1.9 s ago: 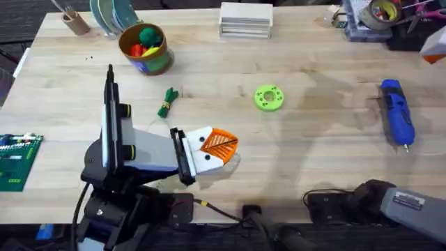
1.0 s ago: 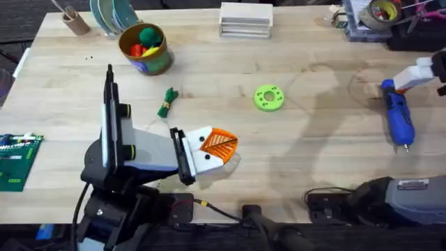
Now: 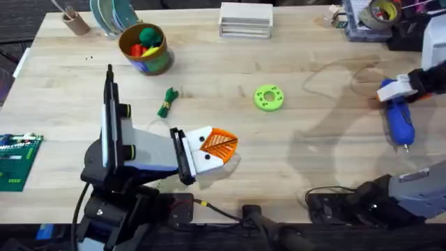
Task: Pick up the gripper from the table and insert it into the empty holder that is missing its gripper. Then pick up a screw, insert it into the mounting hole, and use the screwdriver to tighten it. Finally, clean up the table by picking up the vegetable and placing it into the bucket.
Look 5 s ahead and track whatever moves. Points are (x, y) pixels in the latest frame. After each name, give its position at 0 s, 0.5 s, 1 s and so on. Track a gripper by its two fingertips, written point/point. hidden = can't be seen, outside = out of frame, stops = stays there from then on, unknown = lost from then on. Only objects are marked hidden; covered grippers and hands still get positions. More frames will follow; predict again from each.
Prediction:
blue electric screwdriver: (398, 114) (398, 114) (398, 114) (398, 113) (398, 113) (398, 112) (398, 112) (400, 110) (406, 97) (410, 67) (431, 51)
right gripper: (376, 100)/(410, 100) (374, 102)/(408, 100) (374, 102)/(408, 100) (375, 102)/(407, 100) (377, 101)/(405, 100) (380, 100)/(403, 99) (382, 99)/(403, 98) (385, 96)/(406, 95) (392, 83)/(411, 82) (394, 55)/(415, 52) (423, 20)/(440, 18)

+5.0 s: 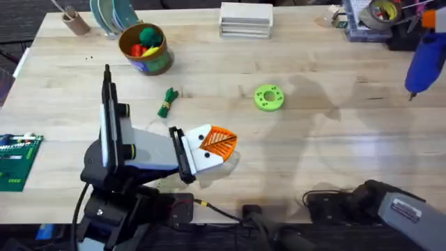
blue electric screwdriver: (431, 51) (438, 59) (385, 47) (340, 35) (285, 37) (234, 41) (203, 56) (189, 71) (184, 76) stops
right gripper: (423, 20)/(440, 18) outside (374, 43)/(397, 29) (334, 23)/(353, 10) (276, 33)/(291, 15) (220, 47)/(233, 21) (188, 71)/(201, 38) (176, 87)/(189, 53) (171, 90)/(183, 56) stops

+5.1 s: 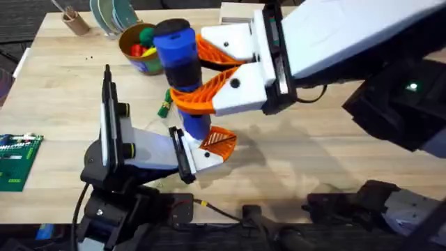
blue electric screwdriver: (184, 79) (183, 67) (185, 45) (256, 17) (305, 35) (304, 48) (303, 61) (302, 71) stops
left gripper: (236, 136)/(237, 139) (236, 136)/(237, 139) (236, 136)/(237, 139) (236, 136)/(237, 139) (236, 136)/(237, 139) (236, 136)/(237, 139) (236, 136)/(237, 139) (236, 135)/(238, 140) (233, 128)/(241, 147) (230, 121)/(244, 154) (214, 114)/(236, 145)
right gripper: (171, 93)/(183, 59) (170, 85)/(182, 48) (169, 73)/(185, 30) (242, 13)/(252, 1) (295, 42)/(307, 29) (290, 57)/(299, 34) (284, 71)/(292, 39) (278, 82)/(285, 43) (269, 78)/(279, 41) (261, 74)/(273, 38) (254, 72)/(269, 37)

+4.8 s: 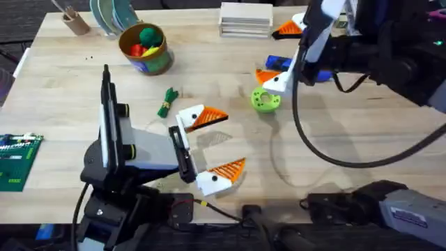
green toy vegetable bundle: (167, 102) (167, 102) hidden hidden (167, 102) (167, 102) (167, 102) (167, 102) (171, 103) (169, 106) (147, 33)
left gripper: (228, 116)/(245, 158) (193, 109)/(223, 126) (127, 89)/(173, 88) (128, 87)/(170, 88) (144, 96)/(187, 98) (149, 102)/(190, 104) (153, 105)/(193, 107) (158, 105)/(188, 106) (168, 103)/(176, 104) (166, 105)/(174, 105) (143, 31)/(151, 31)

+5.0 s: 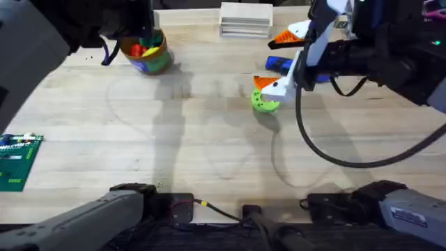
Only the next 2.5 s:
green toy vegetable bundle: (147, 33) (138, 38) (133, 38) (132, 40) (131, 47) (131, 47)
left gripper: (143, 31)/(151, 31) (134, 36)/(142, 36) (130, 35)/(138, 36) (124, 34)/(142, 34) (116, 26)/(154, 25) (114, 10)/(160, 9)
right gripper: (253, 77)/(268, 44) (253, 77)/(268, 44) (253, 78)/(268, 46) (254, 79)/(268, 47) (254, 77)/(270, 50) (254, 73)/(273, 54)

